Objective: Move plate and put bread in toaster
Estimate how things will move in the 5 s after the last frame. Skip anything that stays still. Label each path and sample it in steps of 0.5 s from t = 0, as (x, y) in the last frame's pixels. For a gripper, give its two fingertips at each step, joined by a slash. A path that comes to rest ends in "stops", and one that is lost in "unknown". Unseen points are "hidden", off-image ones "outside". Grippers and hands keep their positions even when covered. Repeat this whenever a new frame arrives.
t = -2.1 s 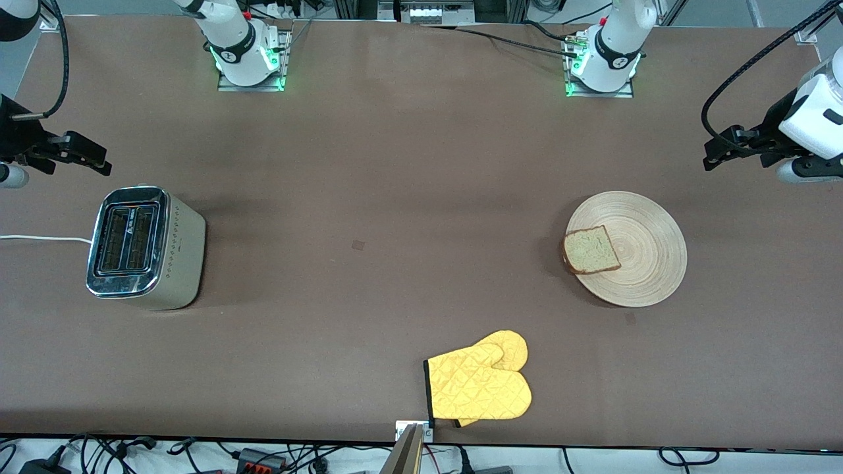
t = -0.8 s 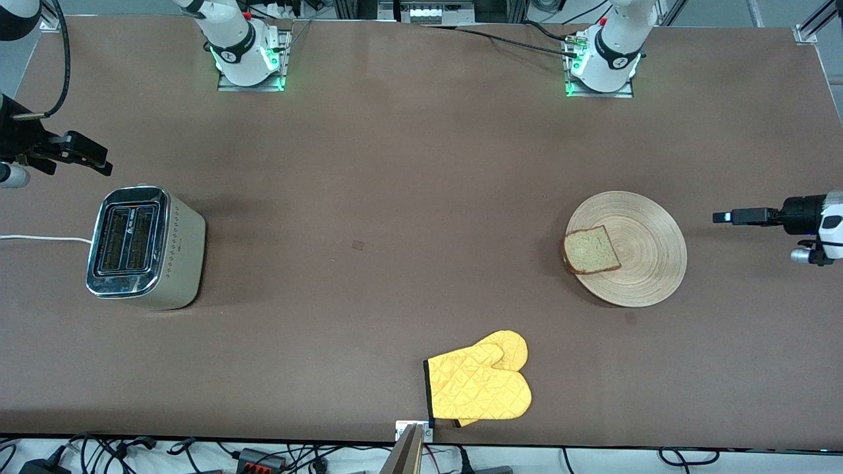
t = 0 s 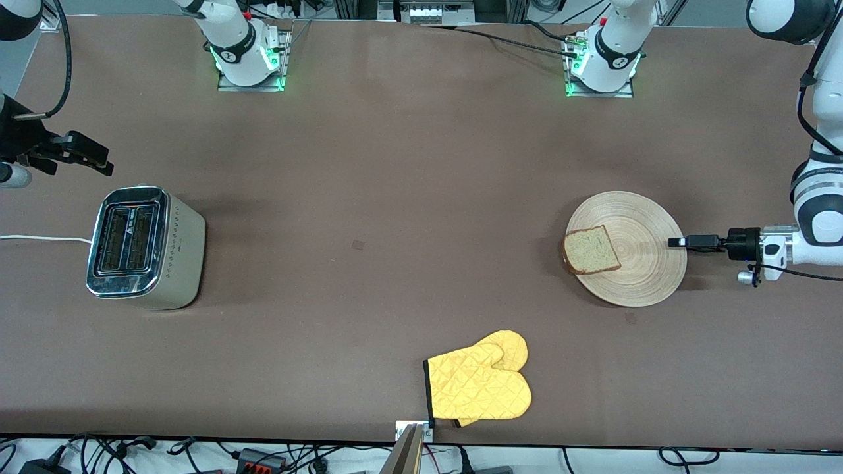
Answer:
round wooden plate: (626, 249) (615, 250) (591, 249) (498, 229) (424, 223) (387, 224) (379, 226) (388, 230) stops
slice of bread: (591, 250) (580, 259) (556, 262) (460, 230) (384, 220) (348, 221) (341, 223) (352, 228) stops
robot's left gripper: (669, 243)/(675, 246) (663, 243)/(664, 244) (638, 245)/(638, 246) (534, 236)/(534, 237) (466, 238)/(467, 240) (428, 238)/(429, 240) (421, 235)/(424, 238) (440, 247)/(444, 251) (528, 244)/(530, 248) (620, 227)/(624, 234) (698, 184)/(725, 209)
robot's right gripper: (58, 170)/(109, 171) (59, 171)/(109, 171) (59, 171)/(110, 171) (59, 171)/(110, 171) (59, 171)/(110, 171) (60, 171)/(110, 171) (64, 171)/(114, 172) (117, 184)/(164, 183) (199, 201)/(241, 199) (258, 220)/(296, 218) (299, 221)/(326, 224)

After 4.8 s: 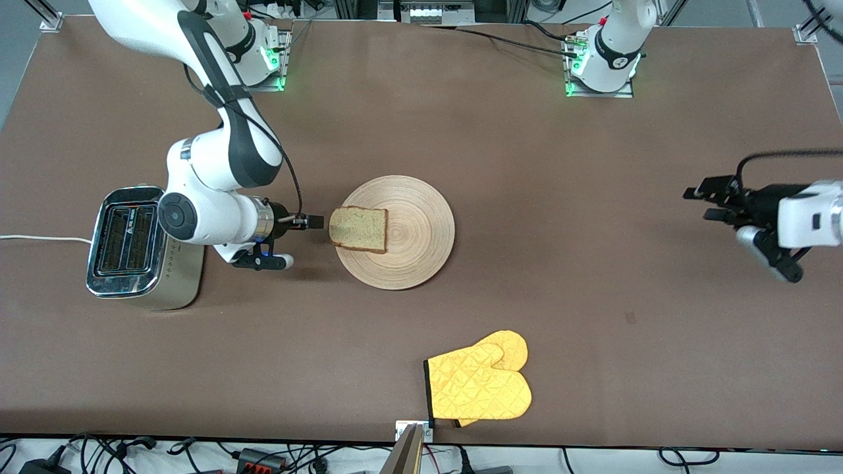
slice of bread: (358, 229) (358, 229) (358, 229) (358, 229) (358, 230) (358, 232) (329, 236) (252, 230) (151, 223) (112, 227) (115, 228)
robot's left gripper: (686, 194)/(704, 213) (706, 180)/(737, 212) (718, 185)/(760, 204) (700, 171)/(744, 186) (692, 170)/(742, 168) stops
robot's right gripper: (288, 221)/(319, 222) (313, 222)/(338, 227) (324, 222)/(346, 226) (327, 223)/(343, 225) (328, 224)/(339, 226) (331, 226)/(336, 227) (315, 230)/(317, 231) (226, 215)/(229, 216) (108, 209)/(112, 209) (73, 212)/(78, 213) (84, 216)/(89, 216)

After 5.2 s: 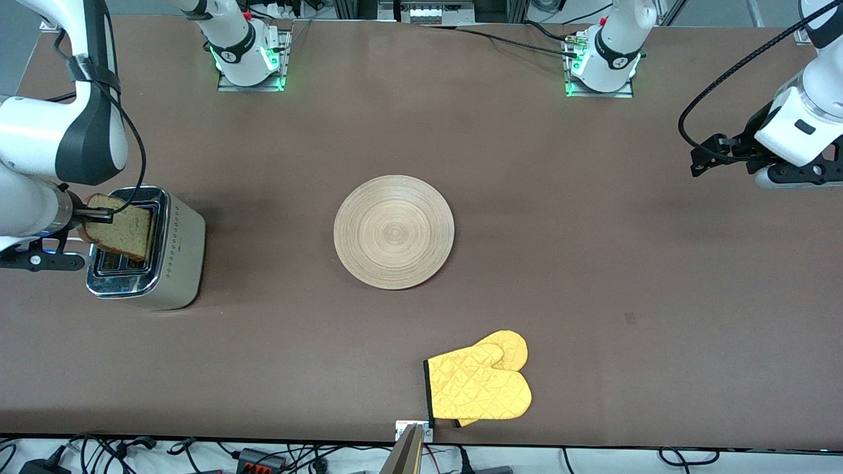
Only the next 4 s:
robot's right gripper: (87, 214)/(92, 215) (96, 216)/(101, 216) (108, 226)/(135, 227) (77, 215)/(131, 217) (75, 216)/(127, 217) (54, 218)/(102, 220) (53, 212)/(102, 214) (53, 176)/(103, 178) (60, 170)/(110, 171)

